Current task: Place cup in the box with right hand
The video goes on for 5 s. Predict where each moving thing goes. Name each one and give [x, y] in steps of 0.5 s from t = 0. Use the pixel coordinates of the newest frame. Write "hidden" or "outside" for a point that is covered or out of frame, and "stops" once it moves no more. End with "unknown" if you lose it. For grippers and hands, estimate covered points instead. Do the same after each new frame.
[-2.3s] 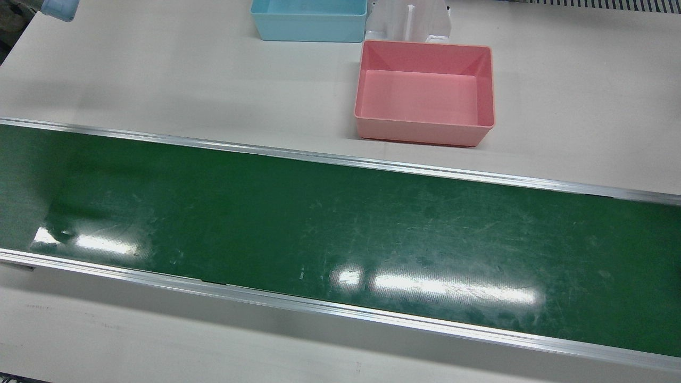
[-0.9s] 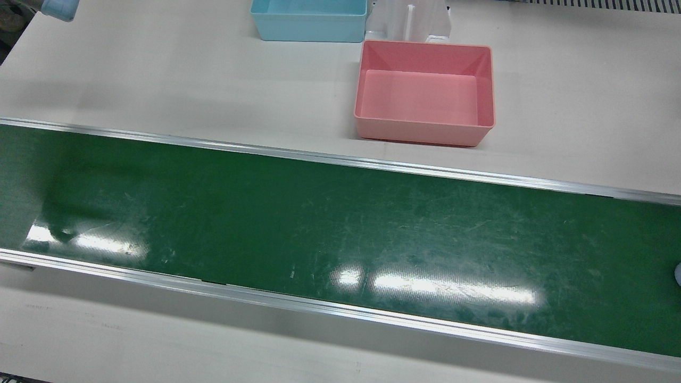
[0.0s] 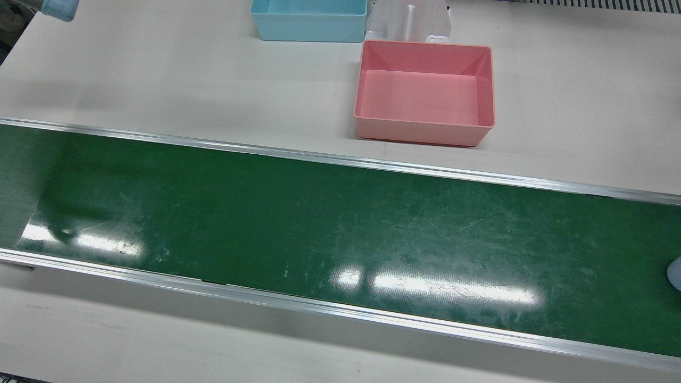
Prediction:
light blue plastic cup: [677, 273] [675, 272] [673, 271] [672, 270] [670, 269] [668, 268] [666, 267] [664, 265] [663, 264] stops

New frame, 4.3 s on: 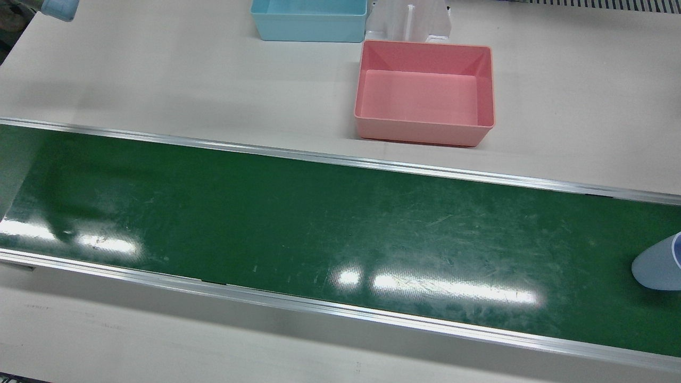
light blue plastic cup: [662, 263] [660, 261] [659, 260] [657, 259] [655, 258] [652, 257] [650, 257] [648, 256] [646, 255] [643, 254] [640, 254]

